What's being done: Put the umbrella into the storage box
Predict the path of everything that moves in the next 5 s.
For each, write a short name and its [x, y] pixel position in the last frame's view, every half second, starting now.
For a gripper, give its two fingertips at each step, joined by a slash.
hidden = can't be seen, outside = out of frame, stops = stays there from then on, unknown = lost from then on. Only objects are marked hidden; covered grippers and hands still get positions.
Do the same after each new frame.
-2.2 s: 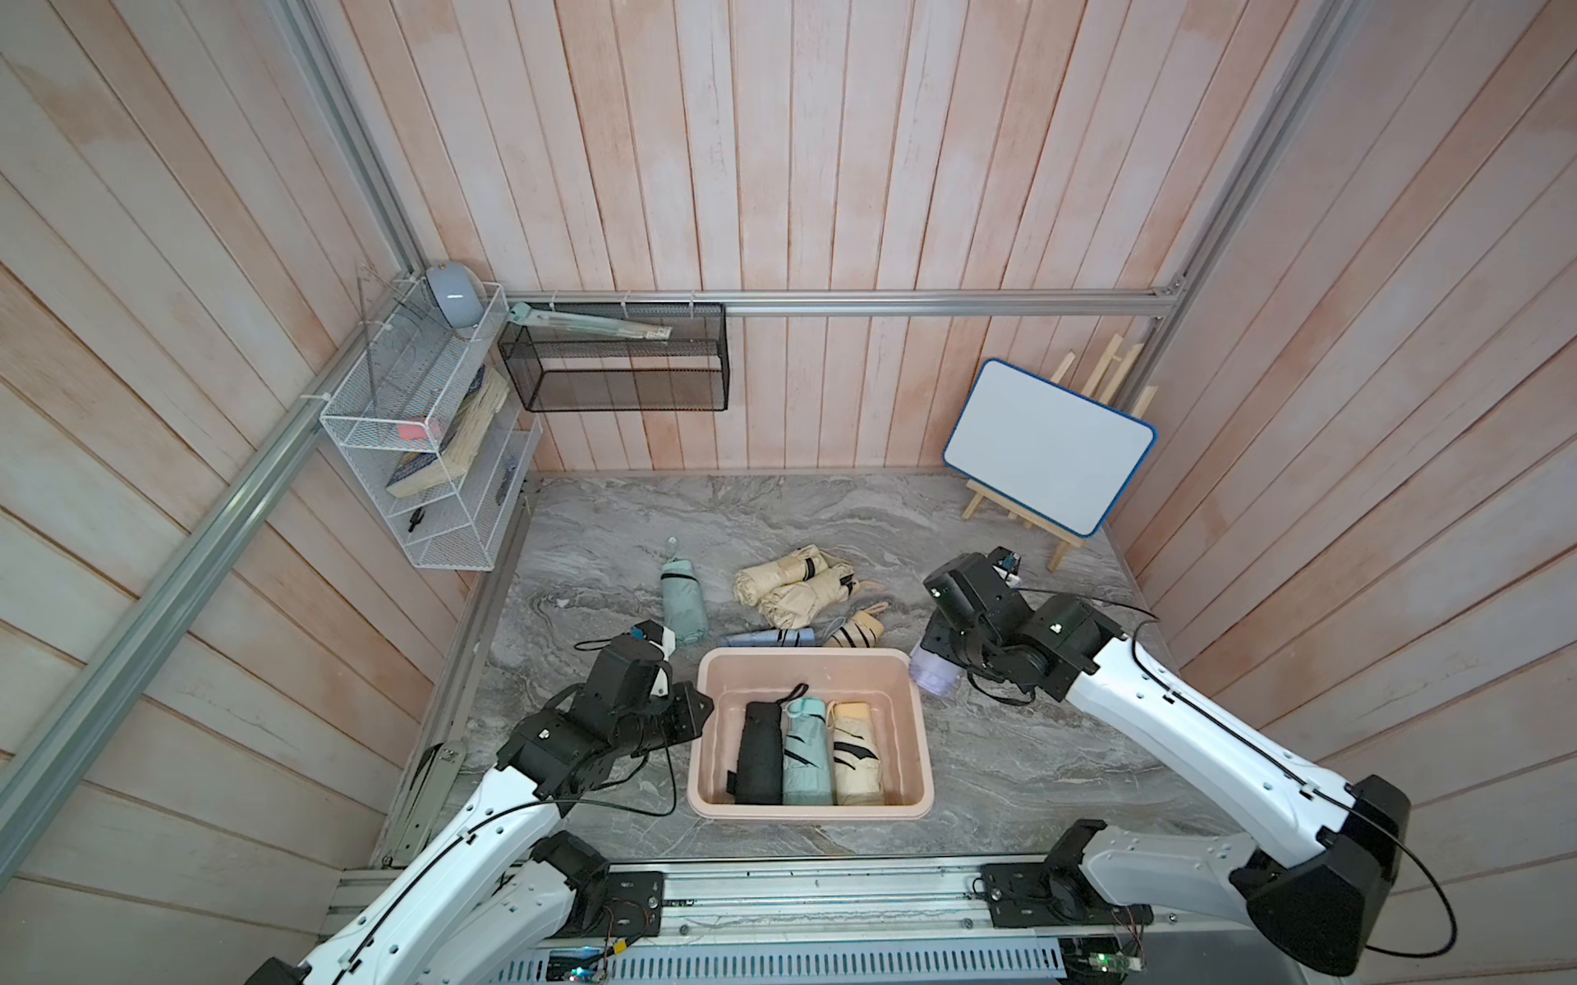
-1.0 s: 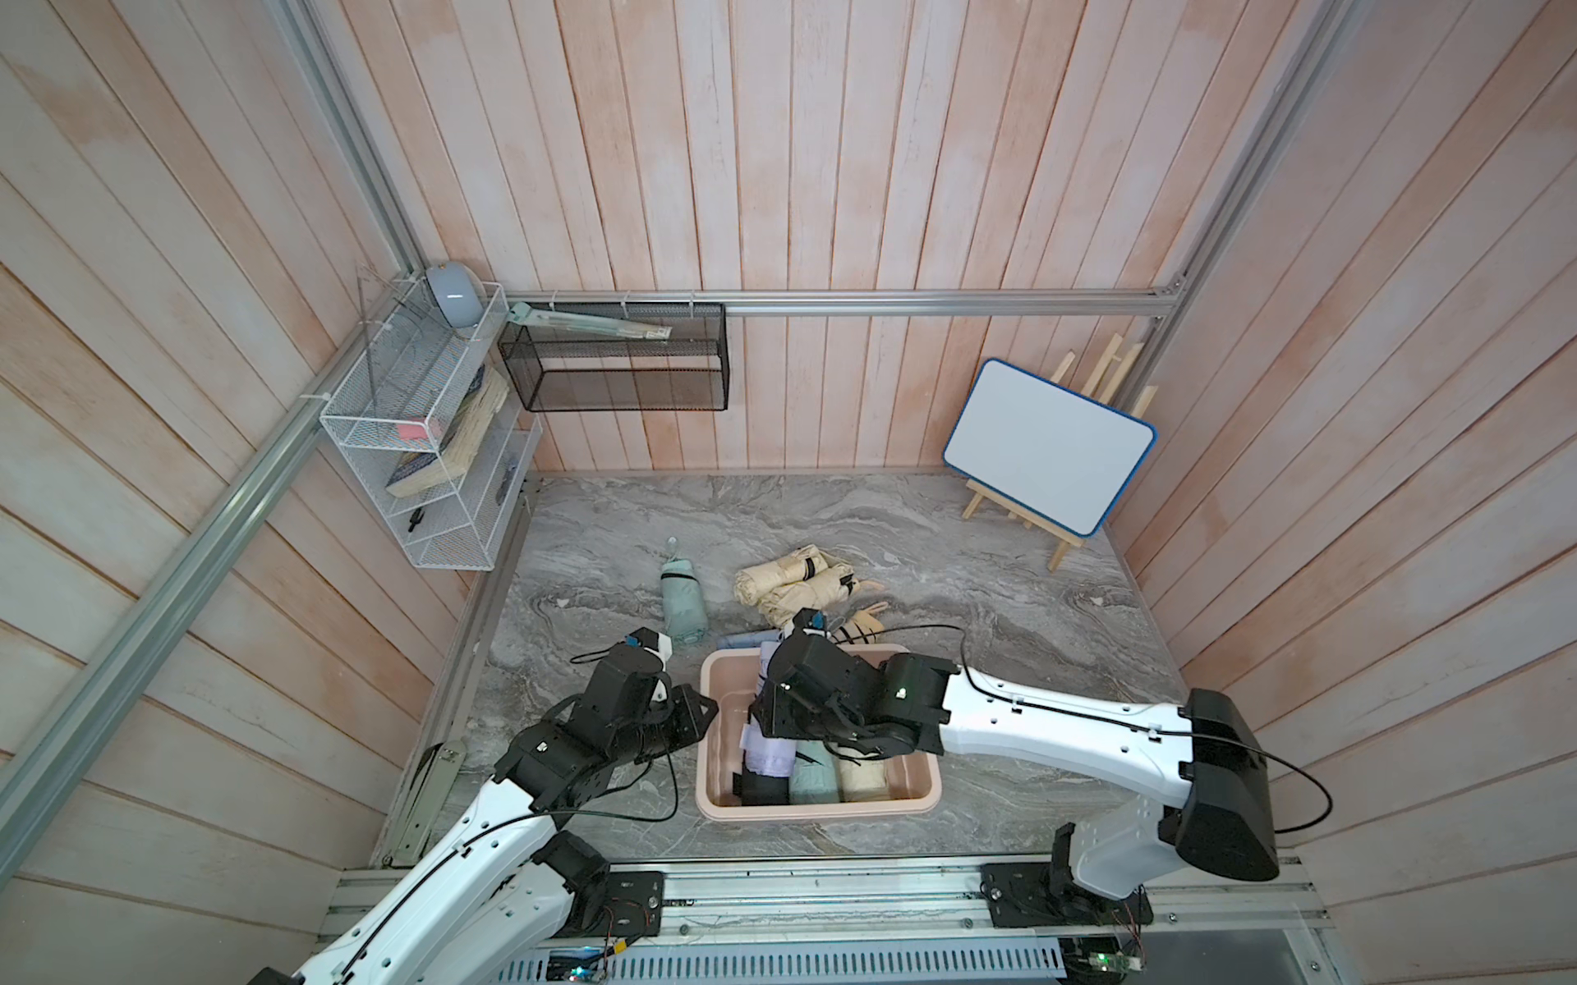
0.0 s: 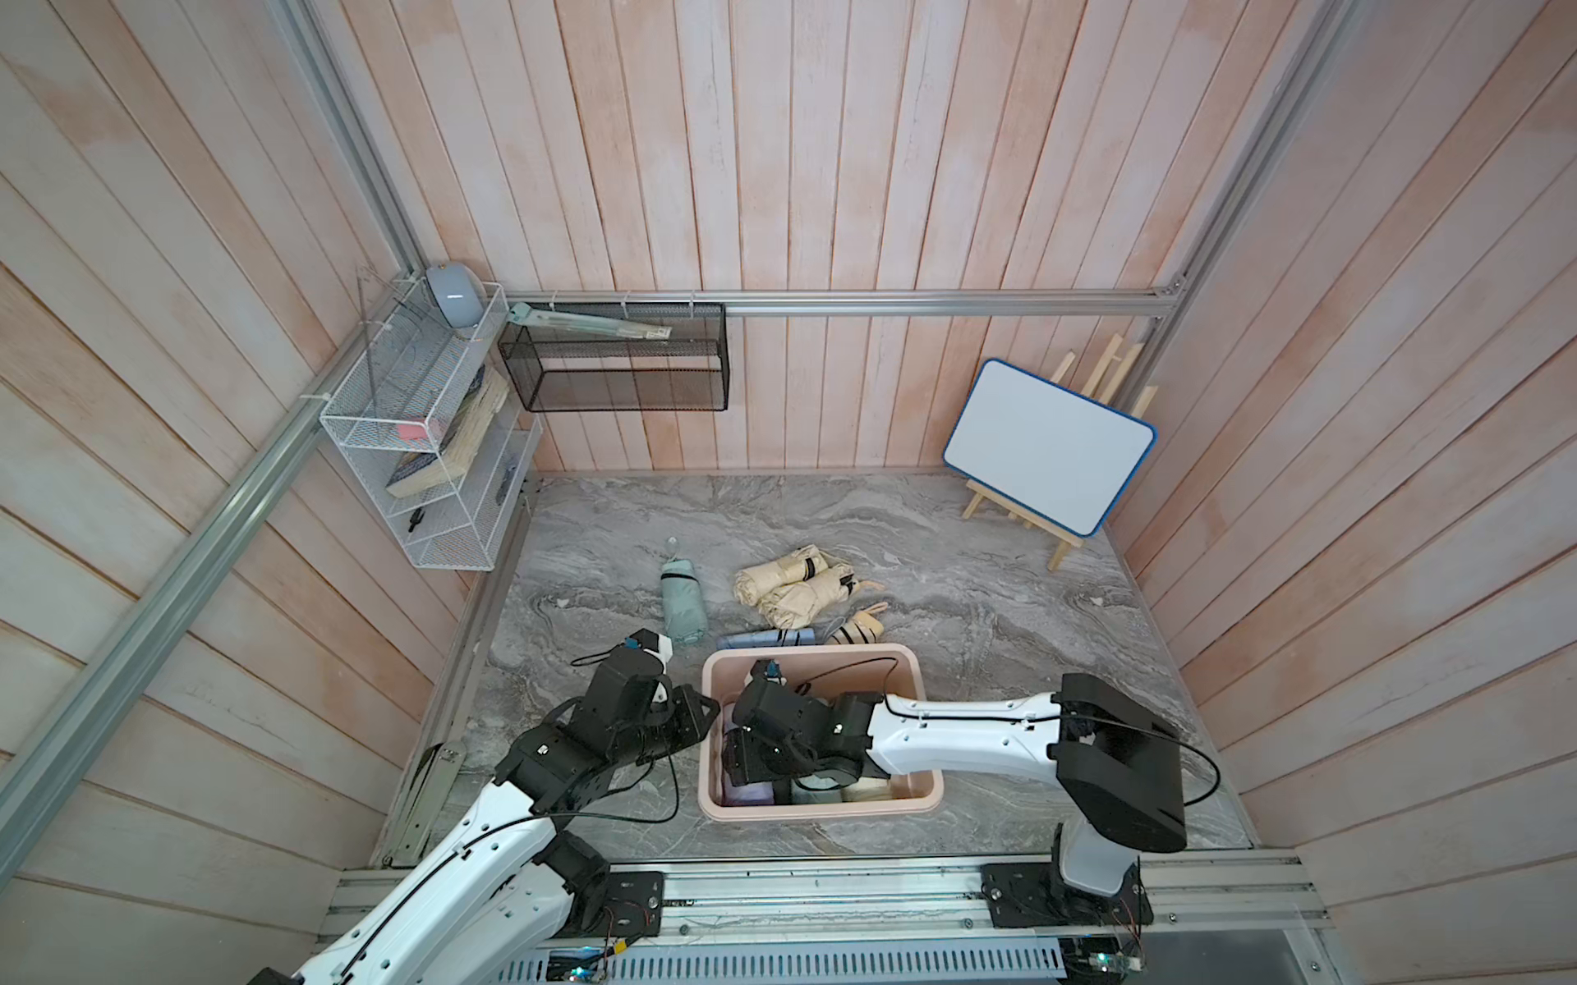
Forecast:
mint green folded umbrella: [683, 598] hidden hidden hidden hidden [683, 598] [683, 598] [677, 600] [691, 592] [749, 616] [821, 696]
robot's left gripper: [710, 712]/[718, 708] [696, 716]/[725, 702] [659, 678]/[708, 654] [654, 602]/[709, 586] [646, 594]/[700, 577] [655, 592]/[703, 576] [661, 598]/[701, 585] [666, 596]/[692, 588] [659, 556]/[686, 547] [755, 586]/[785, 580] [834, 667]/[865, 661]
robot's right gripper: [723, 762]/[764, 757] [735, 738]/[782, 733] [806, 613]/[845, 620] [888, 560]/[923, 578] [907, 538]/[939, 559] [917, 537]/[947, 559] [923, 538]/[950, 559] [932, 544]/[958, 565] [936, 566]/[964, 587] [961, 580]/[994, 599] [982, 600]/[1015, 619]

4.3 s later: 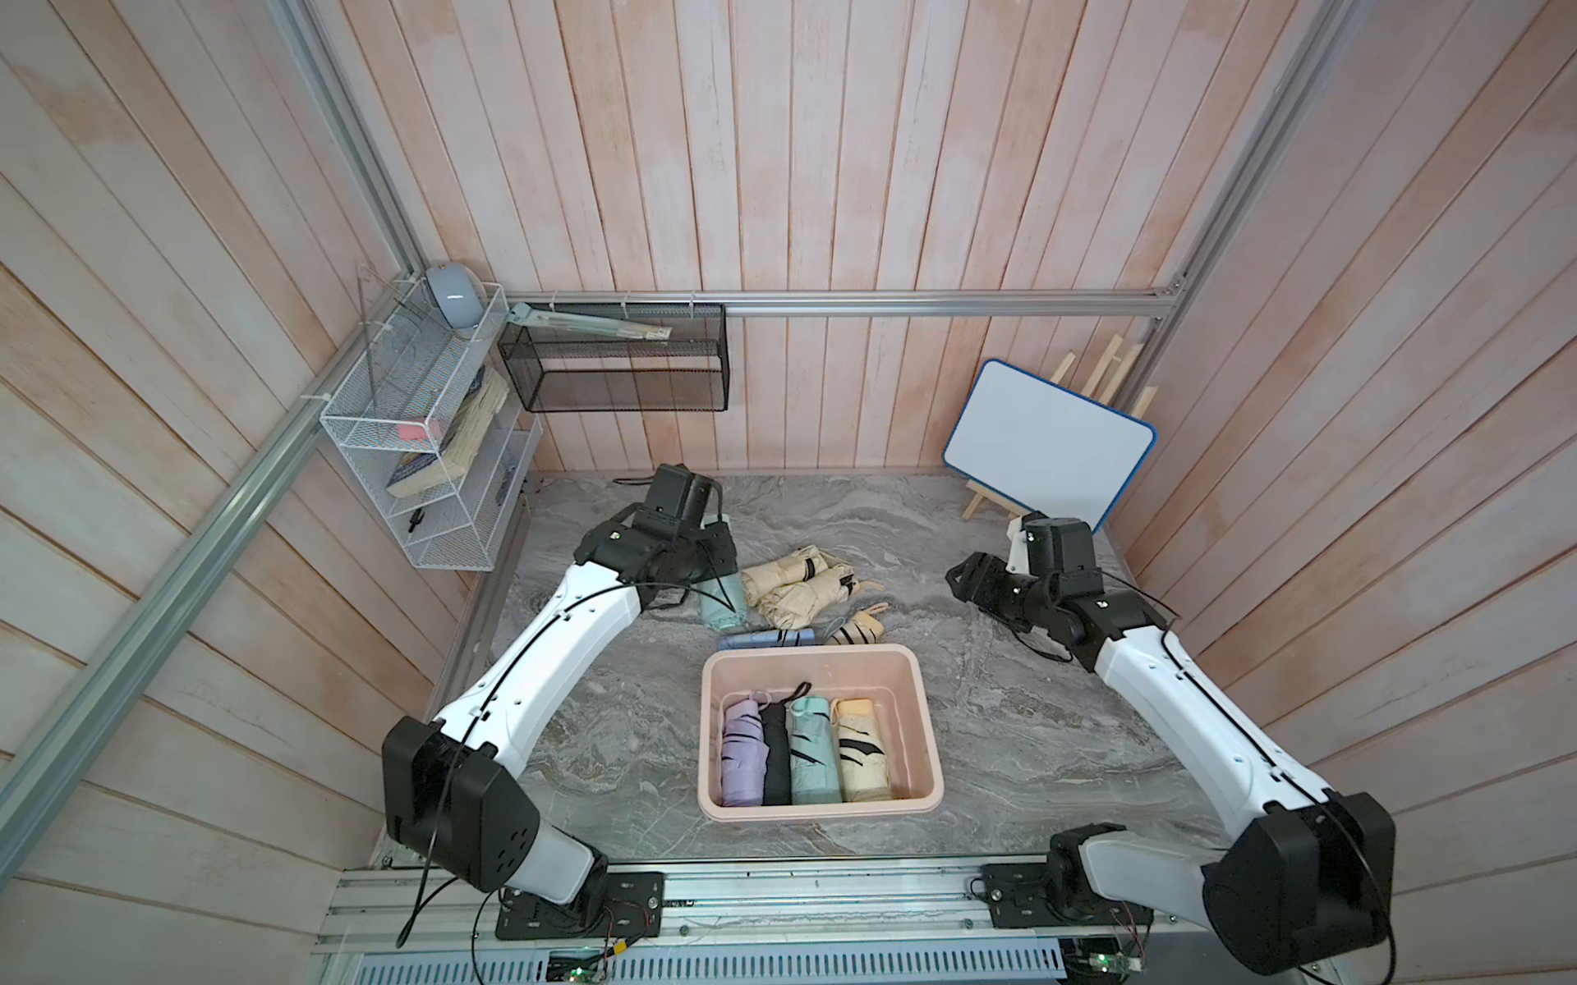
mint green folded umbrella: [719, 584] [792, 664] [865, 744] [873, 744] stops
robot's left gripper: [704, 557]/[733, 550] [811, 637]/[841, 631] [849, 711]/[879, 707] [857, 715]/[887, 712] [854, 701]/[901, 697] [762, 625]/[807, 611] [681, 610]/[727, 595] [684, 592]/[727, 576] [681, 586]/[723, 569] stops
robot's right gripper: [947, 575]/[978, 594] [976, 591]/[1010, 610] [992, 603]/[1026, 623] [998, 615]/[1032, 635] [998, 612]/[1030, 633] [951, 591]/[981, 611] [869, 569]/[894, 592] [847, 573]/[866, 606] [824, 564]/[842, 599] [809, 565]/[830, 600] [801, 578]/[827, 612]

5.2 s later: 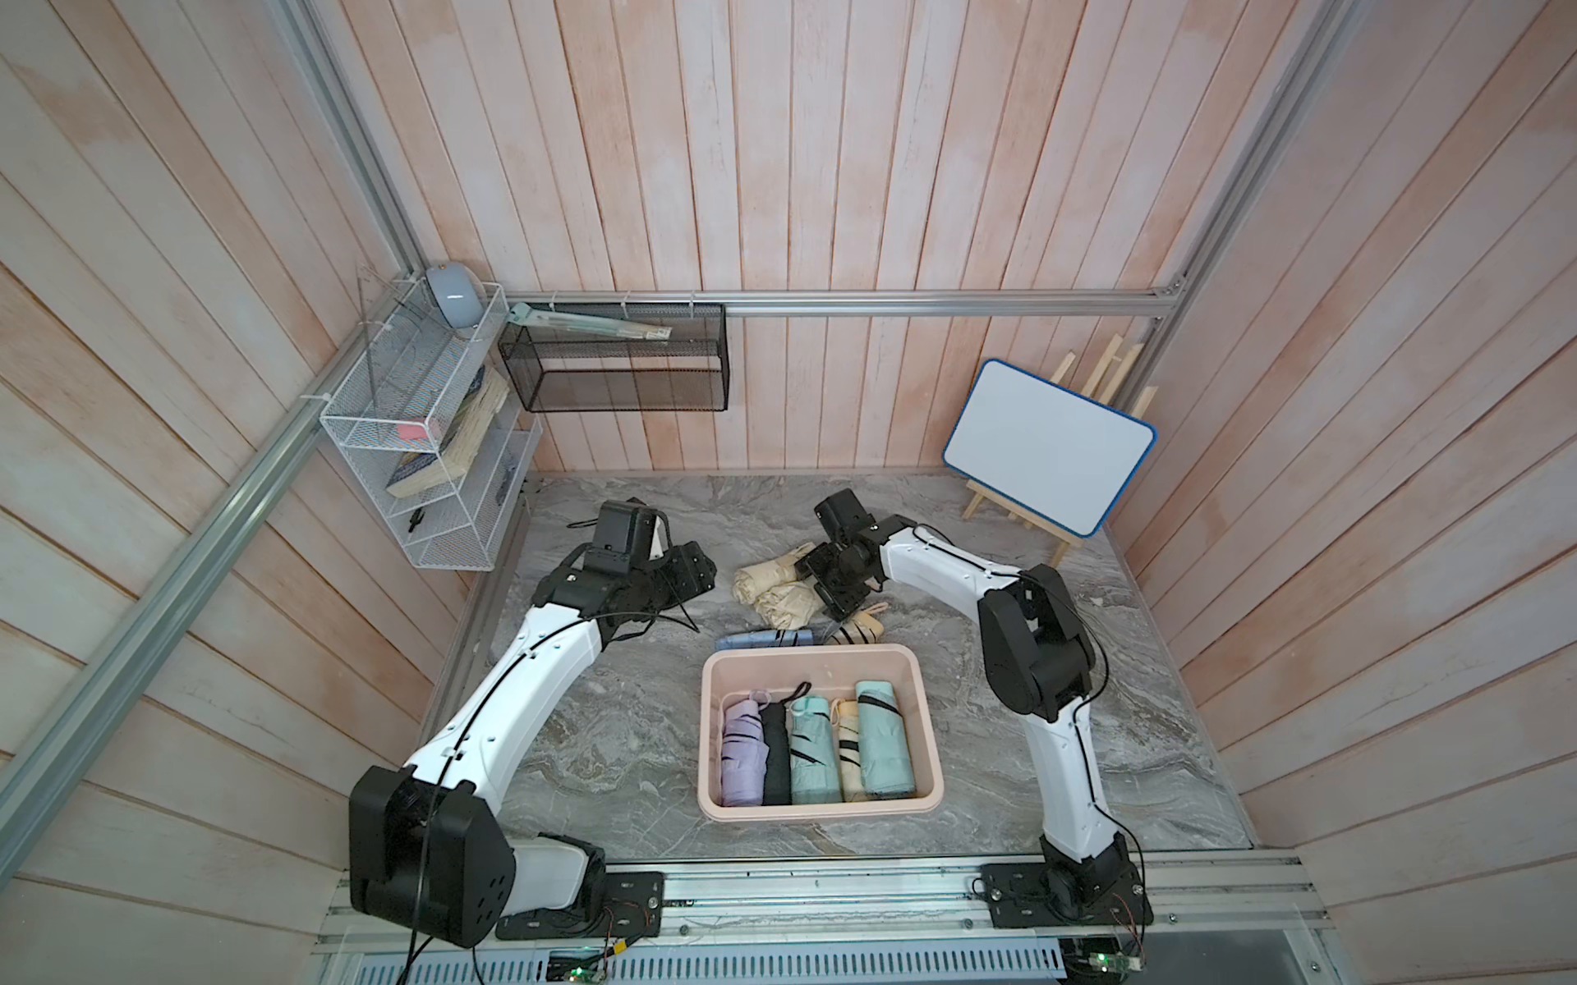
pink storage box: [818, 731] [818, 731] [818, 731] [818, 731] [818, 731] [818, 731] [819, 731] [823, 731] [815, 731] [788, 729] [773, 724]
lavender folded umbrella: [742, 751] [742, 751] [742, 751] [742, 751] [742, 751] [742, 751] [743, 751] [747, 751] [737, 750] [715, 749] [702, 743]
mint green folded umbrella: [885, 739] [885, 739] [885, 739] [885, 739] [885, 739] [885, 739] [885, 738] [888, 736] [880, 736] [855, 736] [840, 732]
crumpled beige folded umbrella: [806, 596] [811, 587] [817, 578] [821, 598] [824, 633] [826, 693] [828, 742] [830, 743] [828, 741] [803, 741] [791, 736]
robot's left gripper: [673, 588]/[714, 568] [669, 587]/[709, 566] [665, 594]/[706, 573] [671, 623]/[708, 602] [698, 688]/[732, 668] [709, 705]/[738, 689] [714, 711]/[737, 699] [719, 709]/[732, 704] [717, 706]/[727, 703] [682, 704]/[693, 702] [667, 698]/[677, 695]
robot's right gripper: [797, 580]/[822, 612] [801, 585]/[817, 606] [814, 564]/[828, 585] [832, 560]/[849, 582] [821, 612]/[844, 628] [809, 693]/[836, 699] [813, 728]/[840, 729] [811, 737]/[848, 735] [797, 687]/[848, 690] [863, 608]/[905, 632] [857, 618]/[887, 654]

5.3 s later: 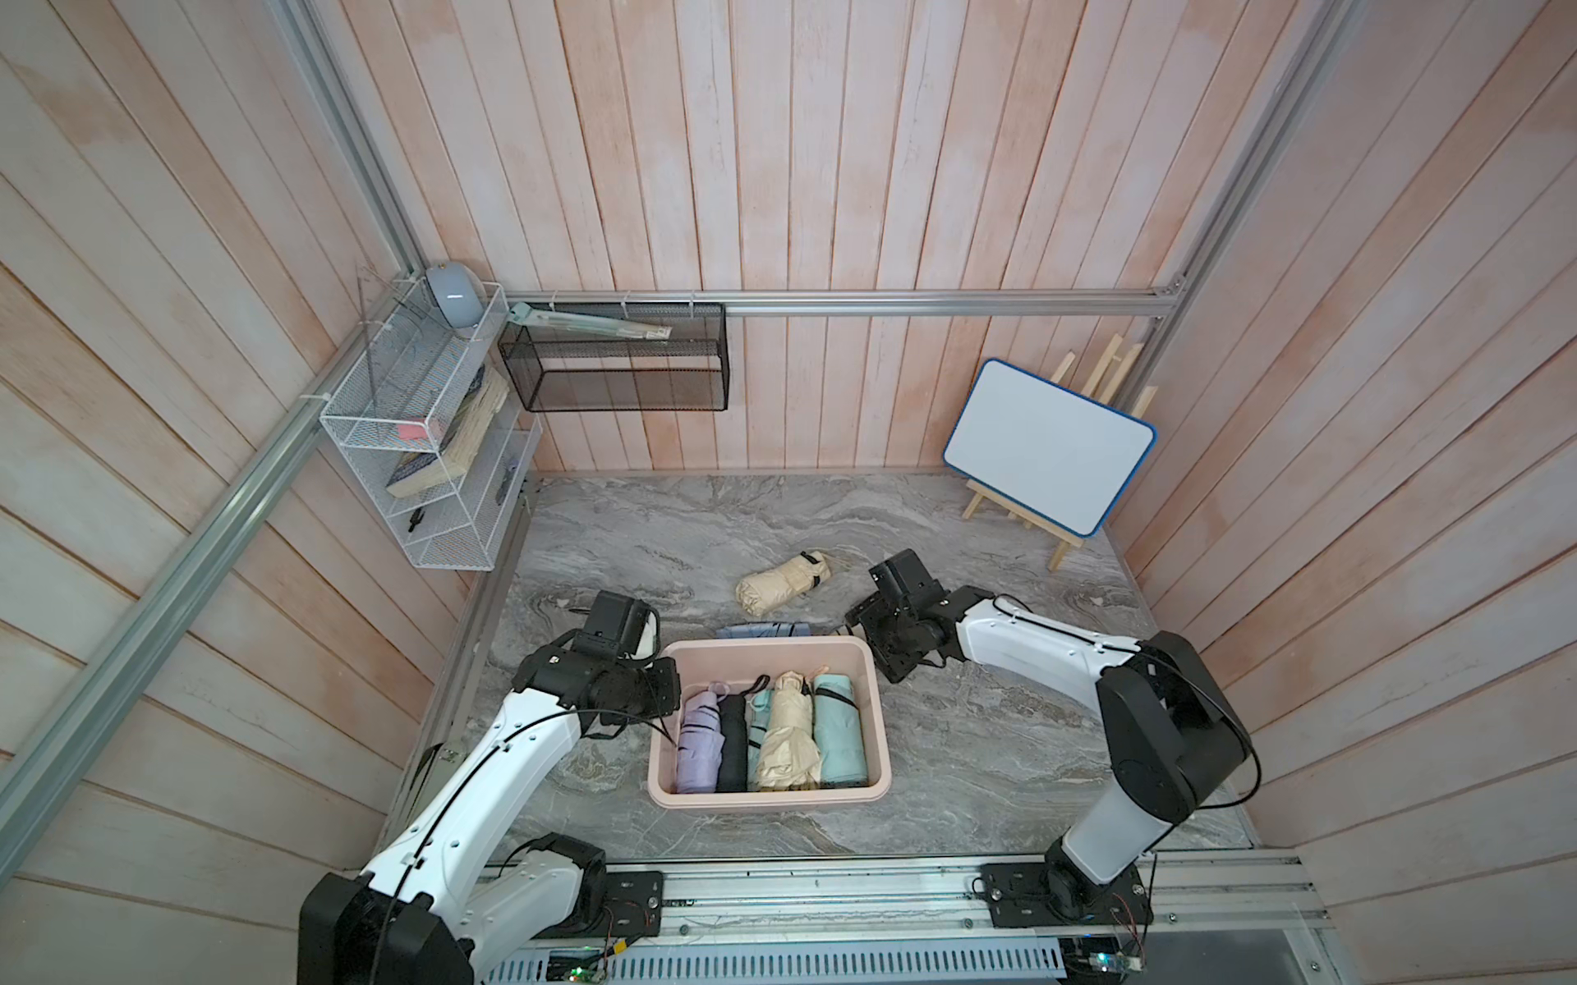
pink storage box: [769, 722] [769, 722] [769, 722] [769, 722] [773, 719] [813, 712] [864, 716] [900, 709] stops
lavender folded umbrella: [700, 741] [700, 741] [700, 741] [700, 741] [704, 739] [741, 732] [787, 732] [821, 720] stops
mint green folded umbrella: [838, 729] [838, 729] [838, 729] [838, 729] [840, 725] [877, 718] [928, 726] [961, 723] stops
crumpled beige folded umbrella: [788, 734] [788, 734] [788, 734] [788, 734] [793, 730] [830, 723] [878, 728] [913, 724] stops
cream umbrella with black stripes: [850, 635] [850, 635] hidden [865, 630] [916, 610] [952, 593] [915, 614] [872, 657] [877, 686] [875, 705] [873, 708]
robot's left gripper: [667, 698]/[677, 695] [666, 699]/[677, 696] [666, 698]/[676, 696] [665, 699]/[675, 697] [668, 698]/[678, 695] [714, 689]/[723, 686] [764, 687]/[773, 685] [804, 673]/[813, 671] [787, 640]/[831, 630] [728, 603]/[772, 587] [716, 606]/[760, 590]
robot's right gripper: [850, 623]/[877, 662] [841, 625]/[867, 663] [841, 631]/[862, 661] [855, 628]/[871, 651] [918, 592]/[932, 616] [970, 569]/[986, 594] [913, 582]/[934, 601] [862, 637]/[888, 647] [866, 667]/[893, 674] [863, 693]/[890, 699] [860, 690]/[890, 696]

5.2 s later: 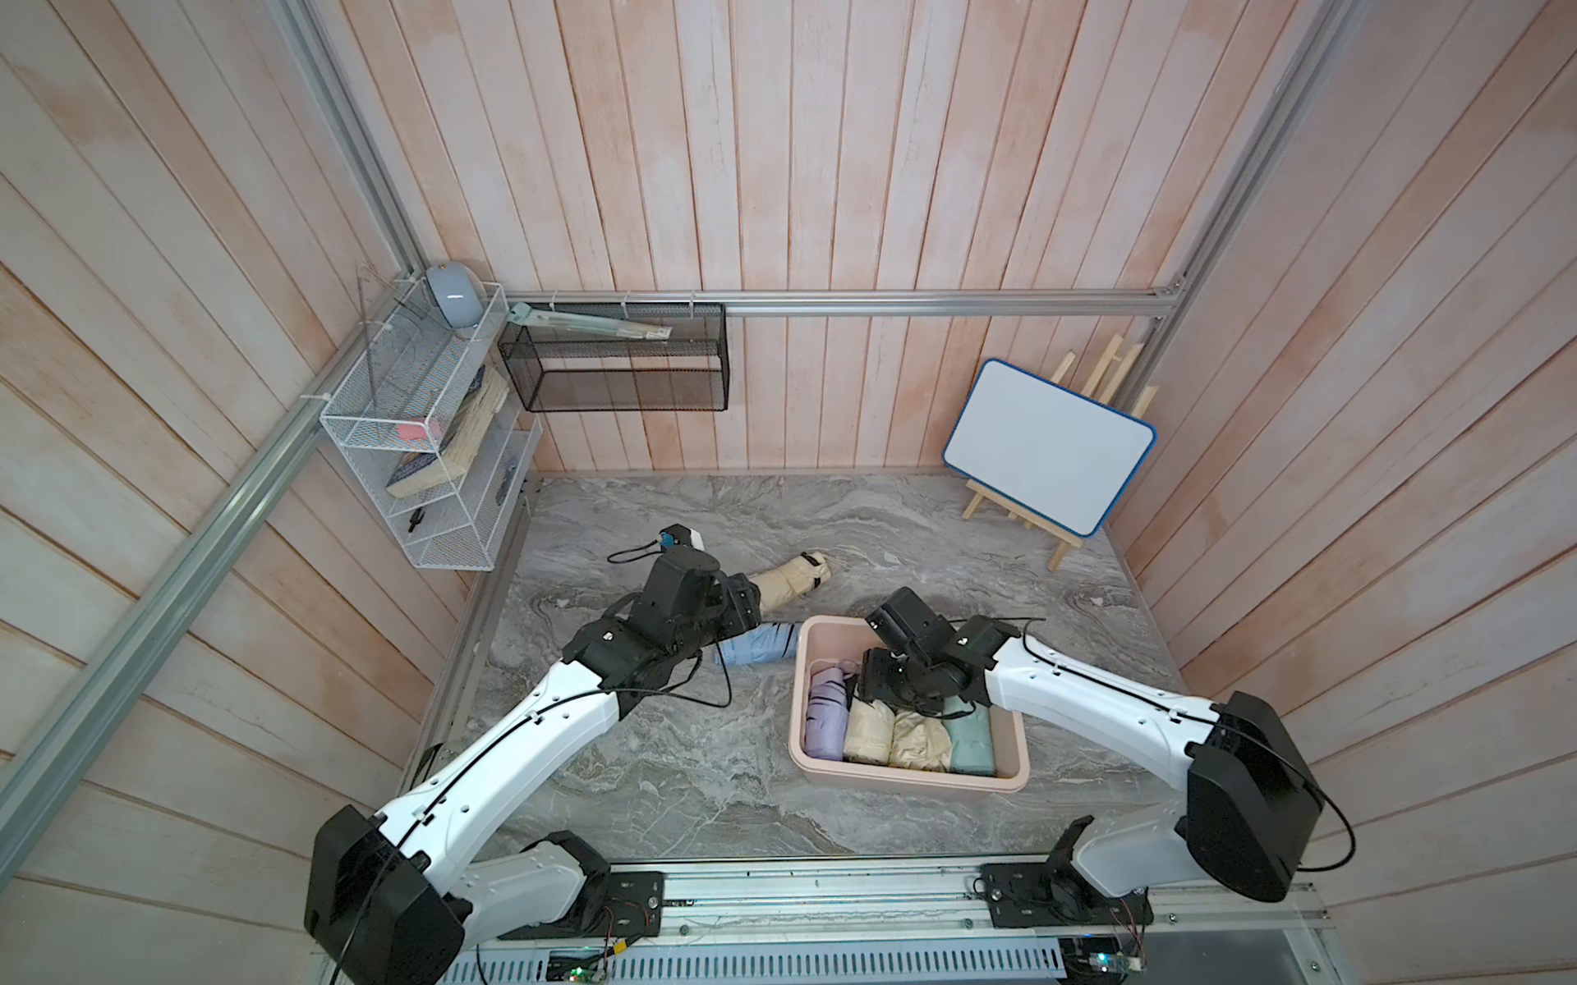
beige umbrella with black trim: [781, 581] [781, 581] [781, 581] [781, 581] [781, 581] [784, 581] [782, 577] [783, 559] [801, 554] [849, 637] [844, 693]
robot's left gripper: [713, 607]/[757, 591] [709, 593]/[754, 581] [740, 570]/[784, 583] [759, 552]/[796, 582] [764, 558]/[801, 589] [761, 574]/[793, 602] [766, 575]/[785, 592] [753, 543]/[775, 557] [785, 572]/[810, 581] [838, 650]/[865, 655] [831, 704]/[857, 706]
robot's right gripper: [859, 687]/[896, 695] [870, 657]/[915, 668] [899, 605]/[940, 616] [901, 594]/[944, 600] [907, 580]/[950, 585] [912, 576]/[955, 582] [922, 578]/[963, 585] [932, 587]/[970, 600] [948, 600]/[984, 616] [964, 611]/[998, 628] [972, 621]/[1004, 638]

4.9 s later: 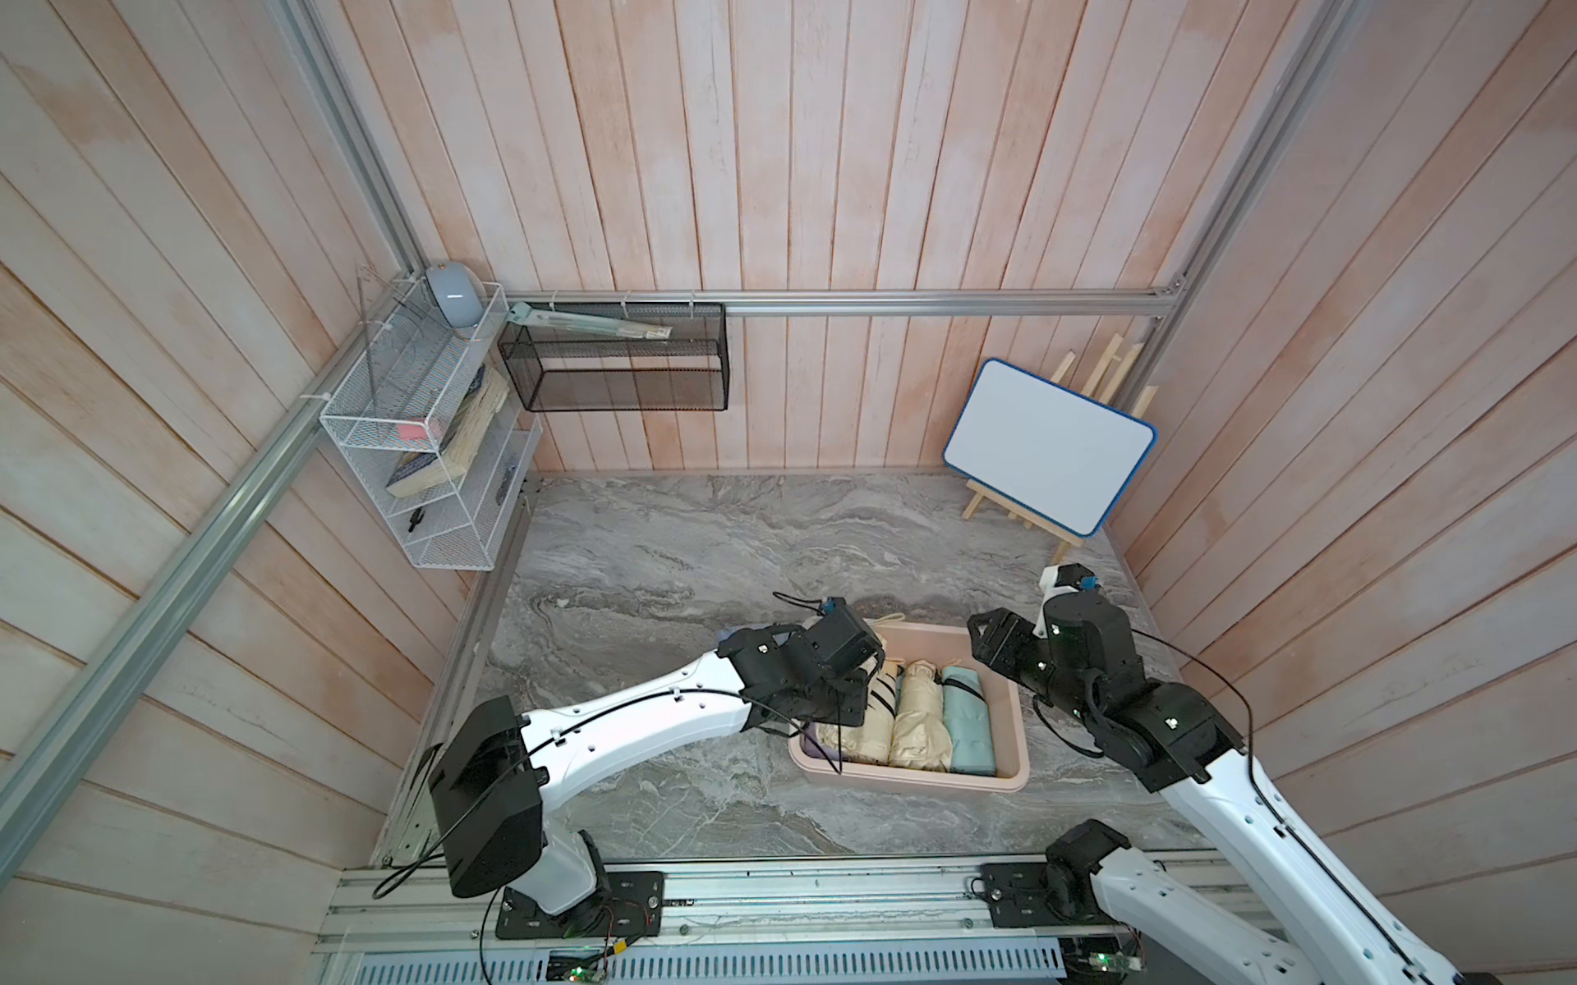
light blue folded umbrella: [756, 643] [756, 643] hidden [756, 643] [756, 643] [756, 643] [756, 643] [757, 642] [759, 636] [768, 603] [794, 564]
robot's left gripper: [836, 698]/[862, 701] [823, 702]/[872, 703] [804, 673]/[862, 673] [716, 615]/[764, 593] [713, 594]/[758, 620] [726, 609]/[753, 654] [741, 616]/[760, 663] [748, 616]/[761, 660] [749, 624]/[757, 650] [726, 596]/[741, 618] [762, 572]/[786, 590]
robot's right gripper: [970, 620]/[1002, 637] [975, 627]/[1005, 645] [971, 625]/[1003, 643] [936, 588]/[971, 598] [923, 568]/[961, 572] [935, 559]/[974, 565] [951, 550]/[989, 558] [955, 546]/[991, 555] [958, 550]/[994, 561] [961, 554]/[995, 566] [967, 577]/[1000, 592]

